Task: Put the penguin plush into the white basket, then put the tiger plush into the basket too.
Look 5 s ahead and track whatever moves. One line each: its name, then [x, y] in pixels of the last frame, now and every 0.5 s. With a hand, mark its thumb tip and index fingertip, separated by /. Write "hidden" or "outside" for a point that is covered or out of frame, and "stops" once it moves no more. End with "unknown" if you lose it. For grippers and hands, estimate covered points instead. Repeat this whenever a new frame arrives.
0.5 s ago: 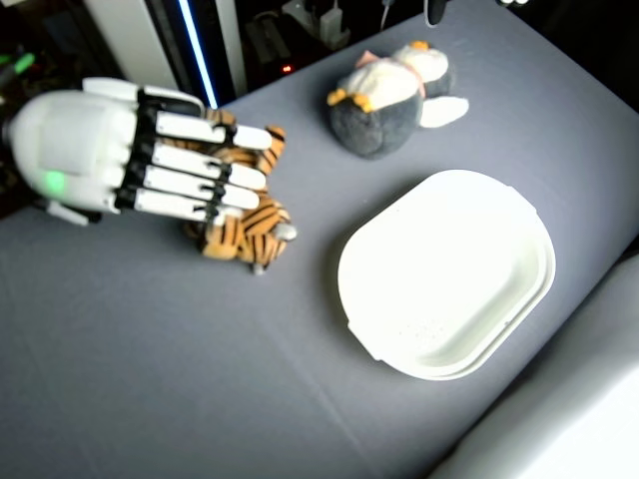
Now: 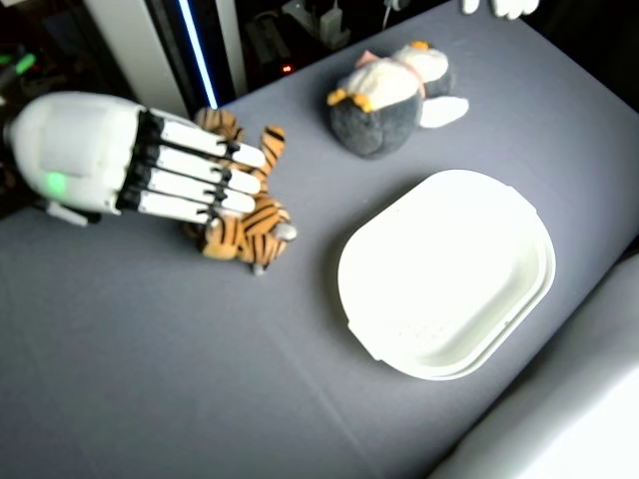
grey and white penguin plush: [392, 100] [396, 97] [400, 95] [425, 115] [465, 150] [489, 183] [489, 211] [489, 217] stops
orange striped tiger plush: [237, 190] [237, 190] [237, 190] [237, 190] [237, 190] [237, 190] [237, 190] [237, 196] [237, 205] [238, 214] [315, 234]
left robot hand: [206, 140]/[263, 160] [205, 145]/[262, 164] [205, 151]/[261, 169] [205, 154]/[261, 172] [206, 156]/[263, 174] [207, 147]/[263, 159] [207, 119]/[263, 116] [209, 130]/[261, 127] [212, 151]/[260, 152] [215, 172]/[259, 177] [292, 186]/[339, 182]
right robot hand: [397, 7]/[469, 11] [405, 24]/[458, 44] [413, 41]/[447, 77] [434, 67]/[470, 109] [462, 99]/[517, 142] [464, 105]/[527, 136] [424, 70]/[482, 73] [412, 59]/[470, 56] [407, 55]/[466, 50] [401, 50]/[462, 45] [397, 51]/[458, 50]

